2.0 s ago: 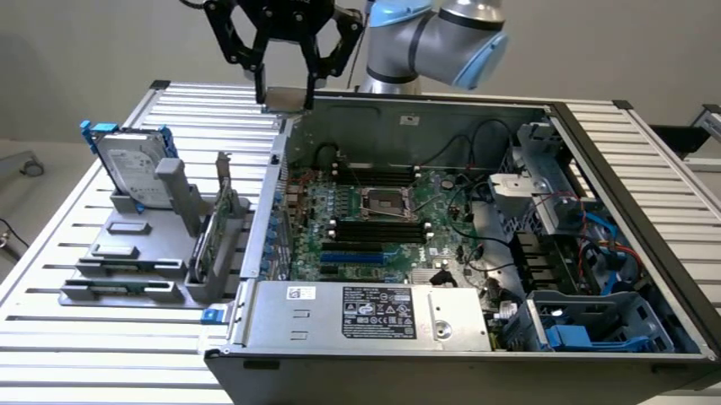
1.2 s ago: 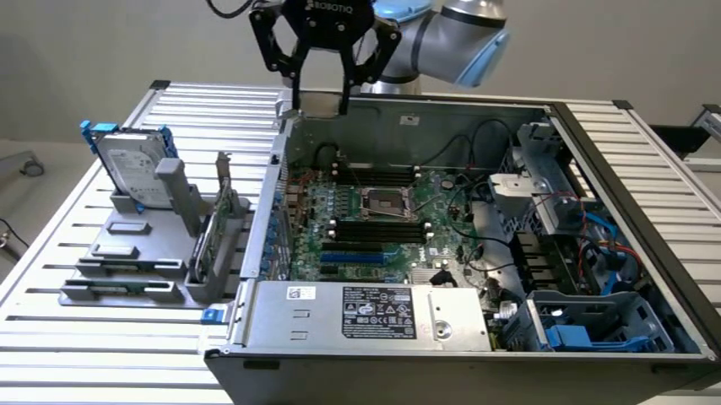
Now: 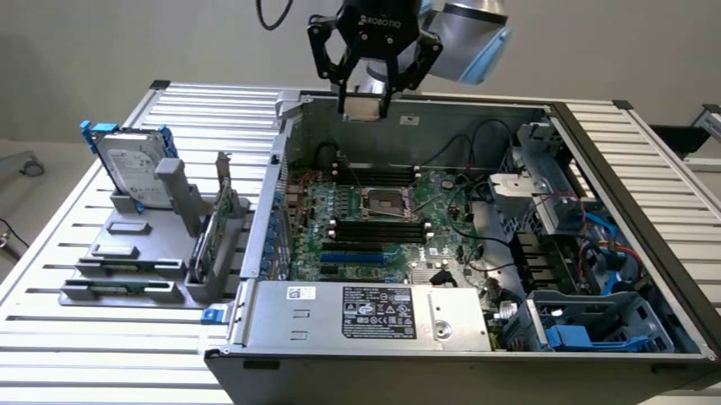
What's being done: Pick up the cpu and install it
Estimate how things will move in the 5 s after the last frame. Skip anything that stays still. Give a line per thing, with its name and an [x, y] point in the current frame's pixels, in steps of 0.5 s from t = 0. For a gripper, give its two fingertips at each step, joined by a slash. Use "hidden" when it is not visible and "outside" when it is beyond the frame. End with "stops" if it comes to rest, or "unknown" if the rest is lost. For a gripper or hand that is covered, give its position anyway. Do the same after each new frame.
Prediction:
square silver CPU: [362, 109] [375, 110] [386, 111] [393, 112] [393, 116] [395, 121] [400, 125] stops
gripper: [380, 113]/[344, 109] [392, 114]/[357, 110] [403, 114]/[370, 111] [409, 116]/[376, 112] [408, 120]/[376, 116] [409, 124]/[378, 121] [414, 129]/[383, 125] stops

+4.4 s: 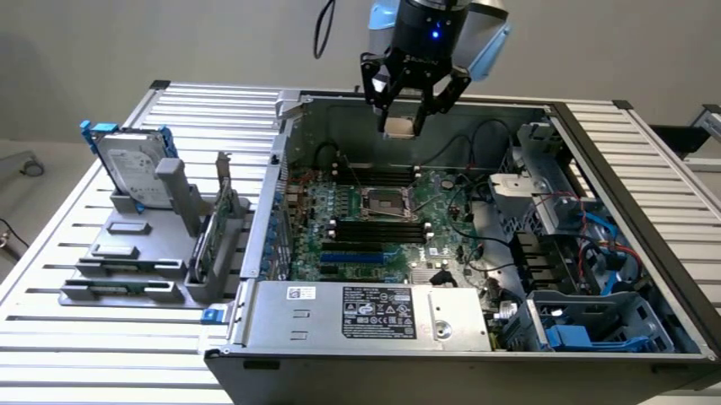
square silver CPU: [399, 128] [399, 129] [398, 129] [398, 130] [398, 131] [397, 134] [397, 137] [397, 140] [397, 144] [396, 147] [396, 152]
gripper: [413, 131]/[383, 128] [413, 131]/[383, 128] [413, 131]/[382, 128] [413, 133]/[382, 128] [413, 136]/[383, 129] [413, 139]/[383, 130] [413, 142]/[384, 132] [412, 146]/[384, 135] [411, 151]/[385, 138] [411, 156]/[386, 142] [410, 160]/[387, 145]

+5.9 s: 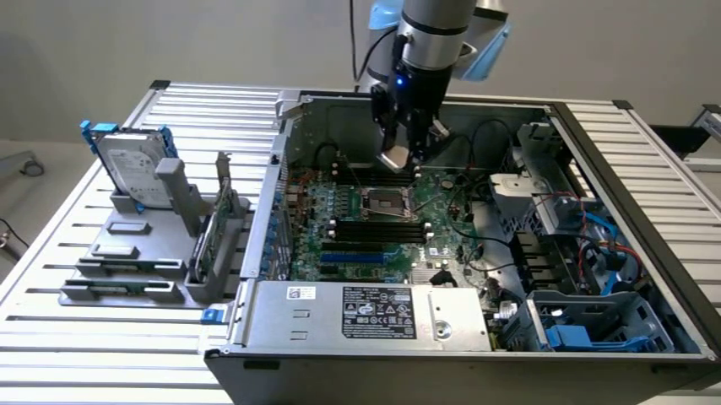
square silver CPU: [395, 159] [395, 162] [395, 164] [395, 166] [395, 168] [395, 171] [395, 173] [393, 175] [389, 176] stops
gripper: [409, 167]/[389, 150] [408, 170]/[390, 152] [407, 174]/[392, 155] [406, 176]/[393, 157] [405, 178]/[394, 158] [404, 180]/[396, 160] [403, 183]/[396, 162] [399, 187]/[393, 167] [394, 188]/[388, 168] stops

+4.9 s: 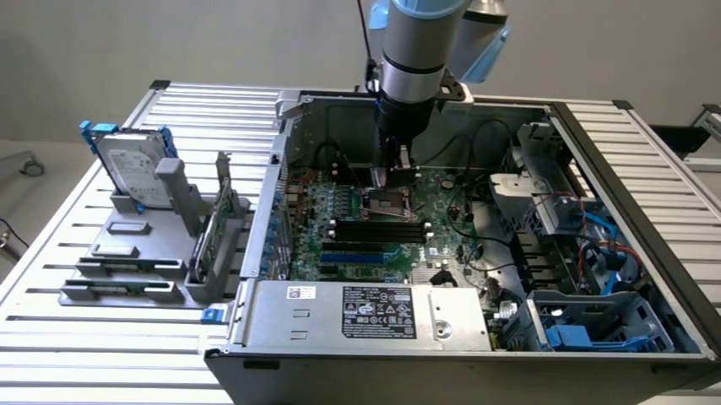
square silver CPU: [386, 177] [386, 176] [386, 177] [386, 180] [386, 180] [386, 181] [386, 182] [386, 183] [387, 186] [387, 189] [386, 193]
gripper: [391, 189]/[386, 168] [391, 188]/[387, 167] [391, 189]/[387, 168] [391, 192]/[387, 170] [391, 193]/[387, 171] [391, 193]/[388, 172] [391, 194]/[388, 172] [390, 195]/[389, 174] [390, 198]/[389, 176] [389, 202]/[388, 180] [388, 204]/[387, 182]

